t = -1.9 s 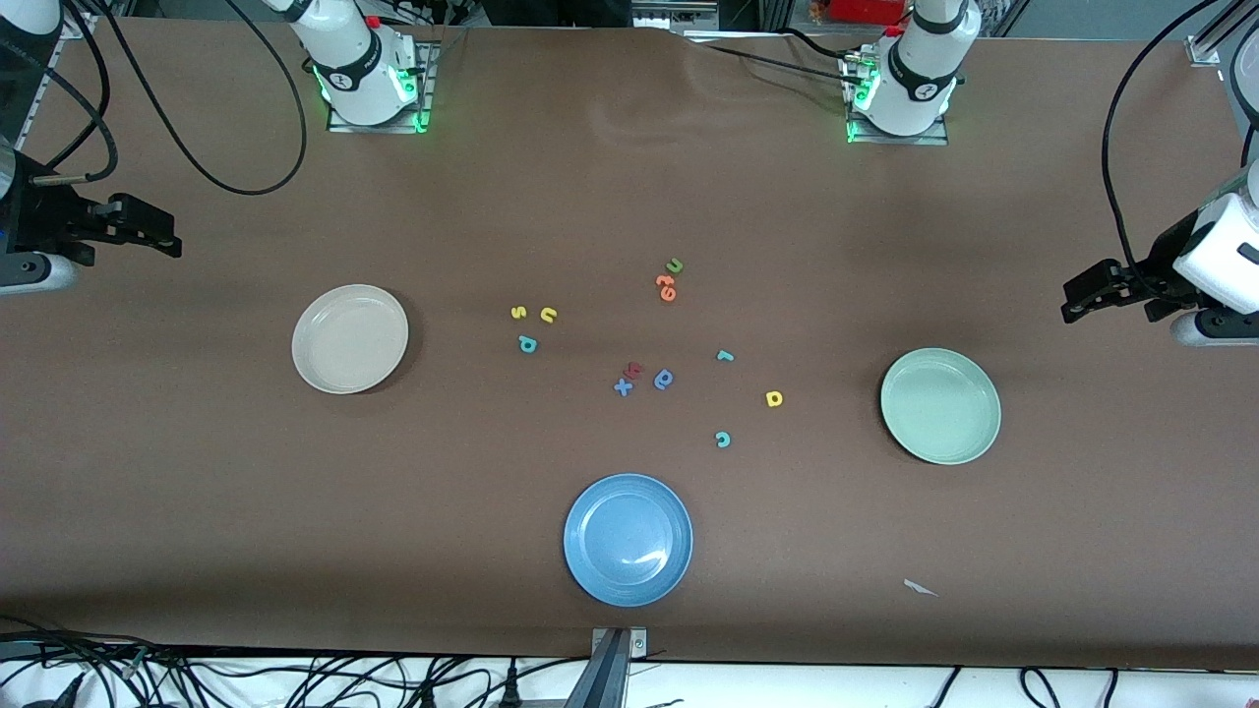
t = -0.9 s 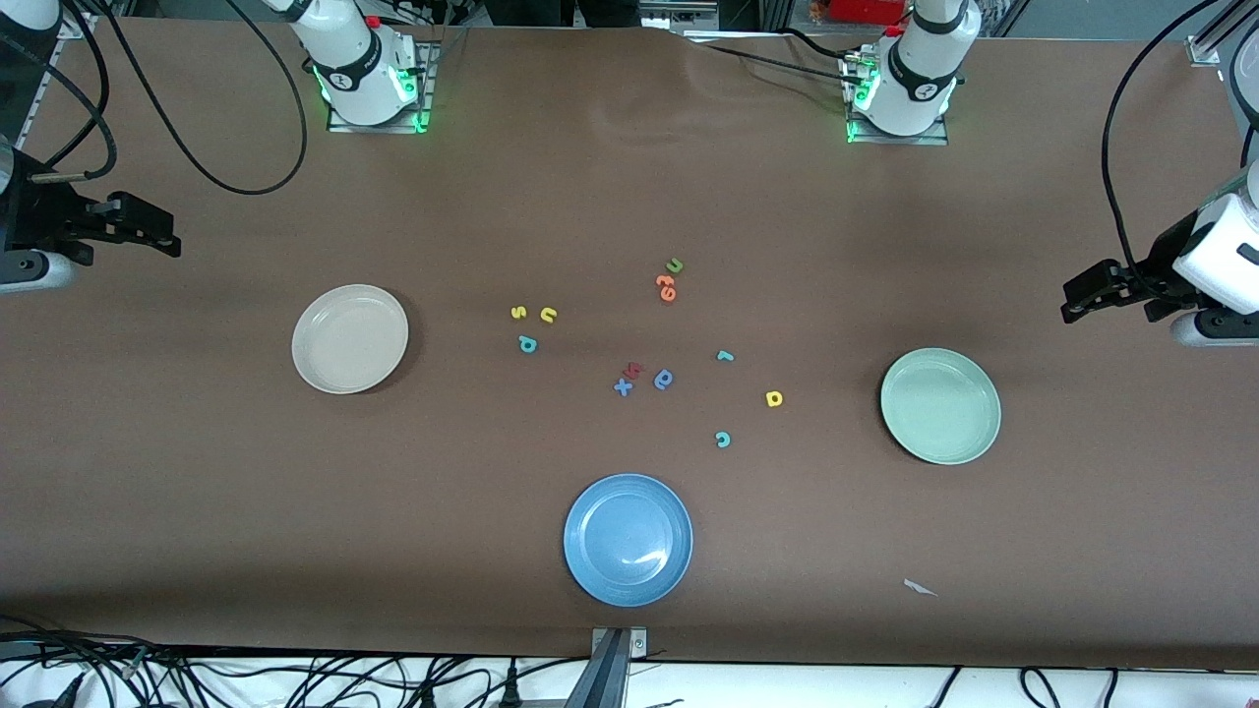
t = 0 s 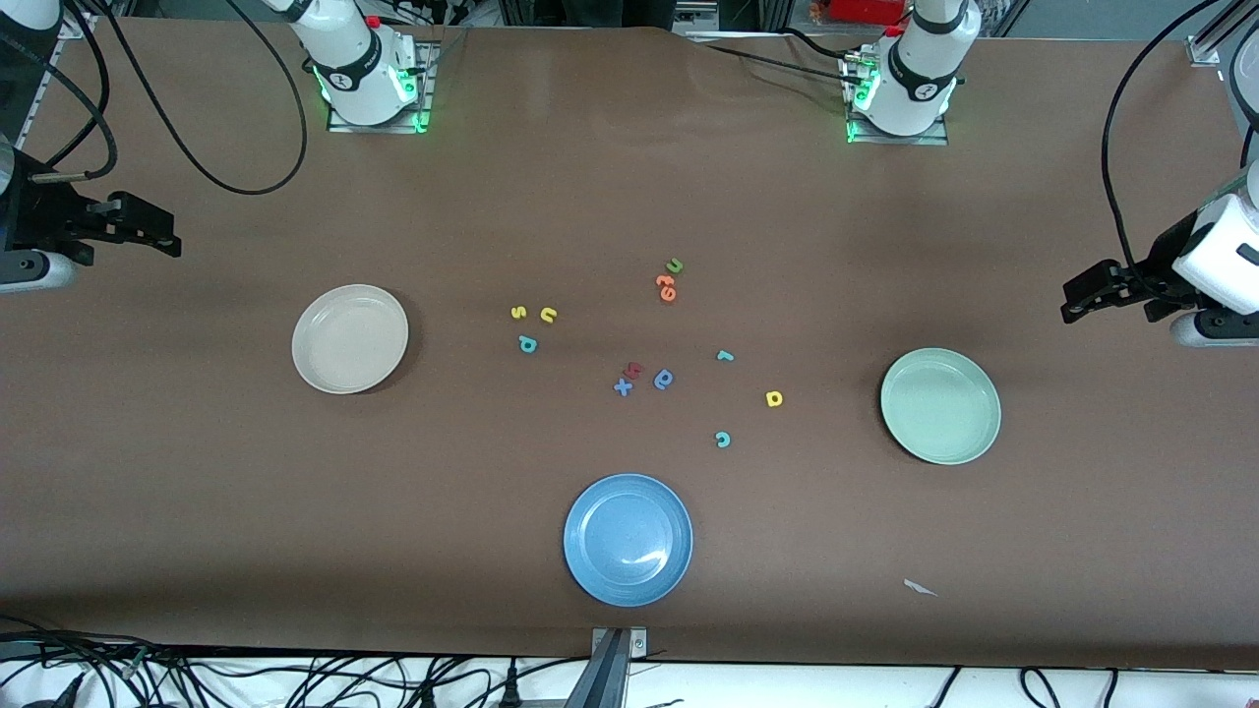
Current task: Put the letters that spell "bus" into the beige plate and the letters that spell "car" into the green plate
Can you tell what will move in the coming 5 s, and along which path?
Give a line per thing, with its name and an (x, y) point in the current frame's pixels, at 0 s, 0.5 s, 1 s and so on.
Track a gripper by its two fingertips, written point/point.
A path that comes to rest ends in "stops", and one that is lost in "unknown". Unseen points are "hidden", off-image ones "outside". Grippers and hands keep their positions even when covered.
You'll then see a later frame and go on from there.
robot's left gripper: (1067, 314)/(1146, 311) (1067, 314)/(1146, 311) (1067, 315)/(1146, 311) (1067, 315)/(1146, 311) (1066, 314)/(1146, 311) (1066, 314)/(1145, 311) (1052, 322)/(1130, 320) (951, 383)/(1015, 383) (806, 414)/(861, 412) (768, 408)/(819, 404) (762, 398)/(800, 393)
robot's right gripper: (97, 257)/(176, 249) (97, 257)/(176, 249) (97, 257)/(176, 249) (97, 257)/(176, 249) (97, 257)/(176, 249) (97, 257)/(176, 249) (96, 257)/(176, 249) (95, 257)/(174, 249) (87, 256)/(167, 249) (90, 258)/(170, 252) (153, 280)/(229, 270)

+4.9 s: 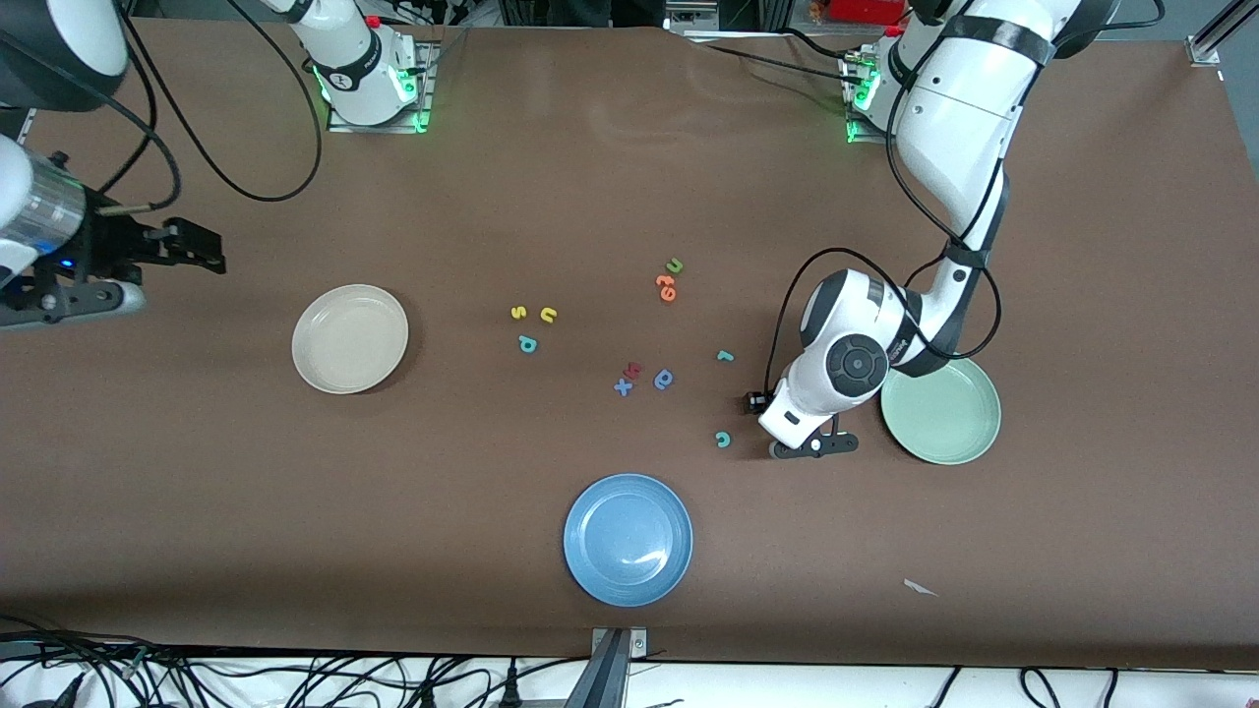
robot's left gripper: (761, 399)/(801, 394) (770, 389)/(791, 386) (772, 388)/(787, 386) (788, 394)/(804, 392) (911, 394)/(928, 396) (931, 380)/(967, 392) (824, 425)/(878, 425) (763, 449)/(811, 429) (723, 447)/(767, 421) (713, 444)/(751, 420) (719, 441)/(742, 426)
robot's right gripper: (145, 277)/(221, 267) (197, 310)/(270, 300) (338, 319)/(401, 312) (430, 308)/(486, 304) (446, 324)/(499, 317) (471, 332)/(521, 326) (482, 321)/(531, 315) (485, 312)/(534, 306) (491, 313)/(535, 306) (498, 314)/(532, 309) (507, 314)/(529, 310)

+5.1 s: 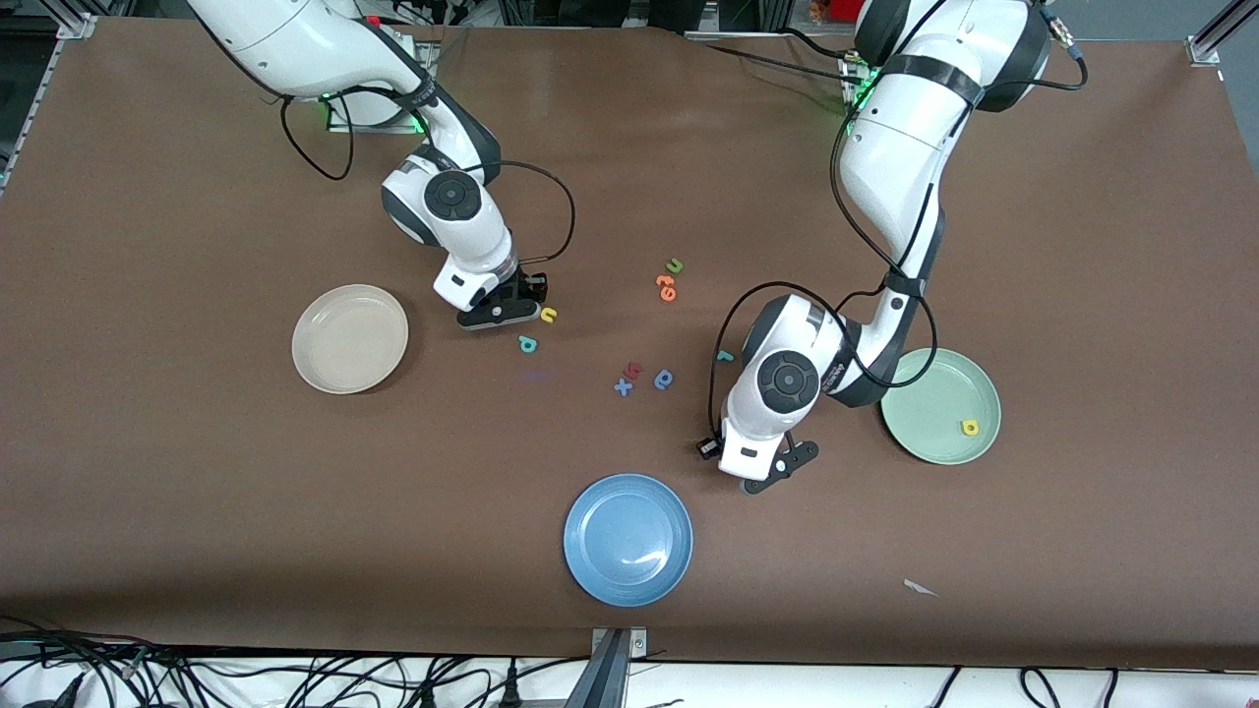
robot's left gripper: (719, 440)/(741, 426) (725, 437)/(736, 430) (726, 438)/(737, 431) (795, 434)/(808, 430) (896, 415)/(910, 416) (933, 387)/(947, 389) (907, 388)/(952, 393) (768, 389)/(820, 378) (724, 387)/(766, 360) (708, 375)/(743, 346) (713, 365)/(736, 346)
robot's right gripper: (507, 314)/(529, 310) (511, 314)/(525, 312) (450, 323)/(466, 321) (364, 332)/(380, 327) (340, 334)/(380, 321) (369, 323)/(422, 309) (455, 320)/(506, 308) (488, 334)/(536, 322) (499, 344)/(547, 332) stops

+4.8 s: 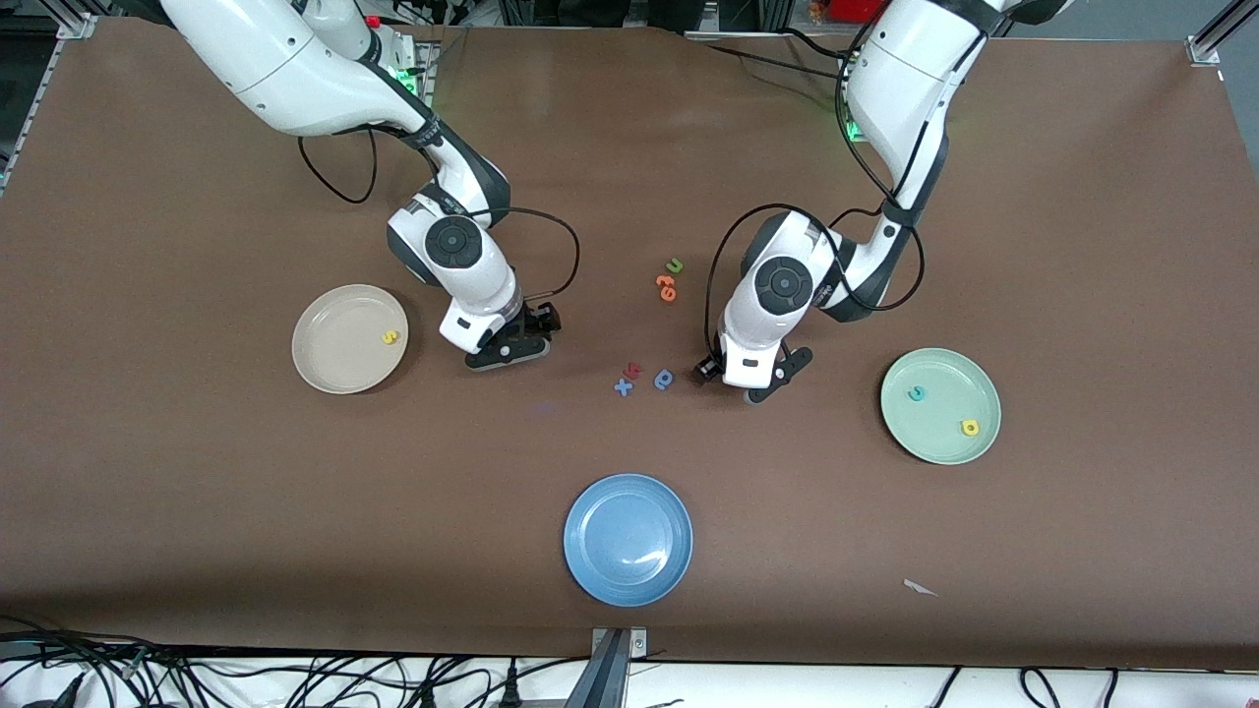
robot's left gripper: (709, 369)/(739, 343) (716, 363)/(734, 347) (722, 357)/(729, 351) (724, 356)/(729, 353) (756, 364)/(761, 361) (882, 388)/(889, 388) (939, 396)/(956, 397) (987, 426)/(1051, 426) (1045, 408)/(1116, 402) (1100, 374)/(1188, 367) (1079, 321)/(1165, 314)
robot's right gripper: (501, 348)/(547, 338) (509, 350)/(542, 341) (518, 350)/(536, 345) (514, 352)/(531, 347) (453, 358)/(472, 354) (358, 343)/(376, 338) (333, 339)/(359, 331) (388, 332)/(431, 321) (486, 313)/(532, 307) (514, 314)/(559, 311) (517, 317)/(561, 314)

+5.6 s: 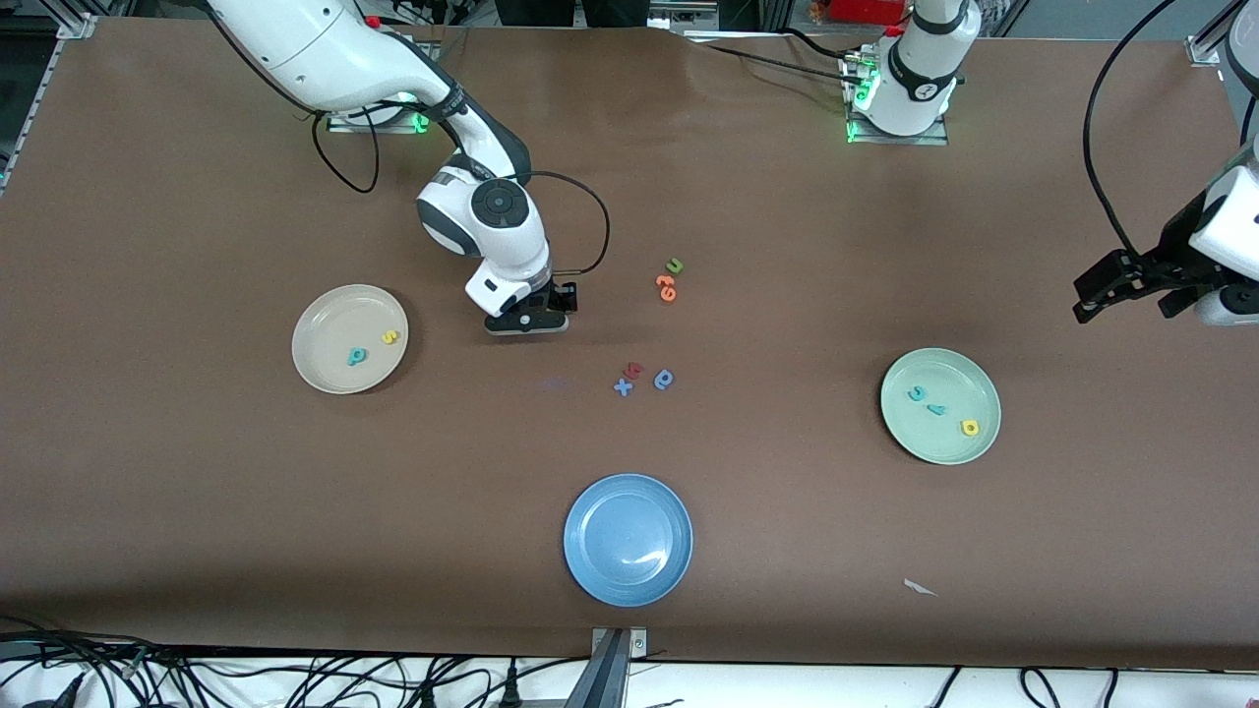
robot's right gripper: (522, 319)/(560, 317) (530, 322)/(556, 320) (533, 324)/(551, 323) (481, 338)/(498, 338) (374, 336)/(392, 332) (347, 322)/(378, 317) (331, 319)/(388, 315) (269, 314)/(336, 311) (152, 274)/(224, 270) (123, 268)/(200, 264) (118, 262)/(195, 258)

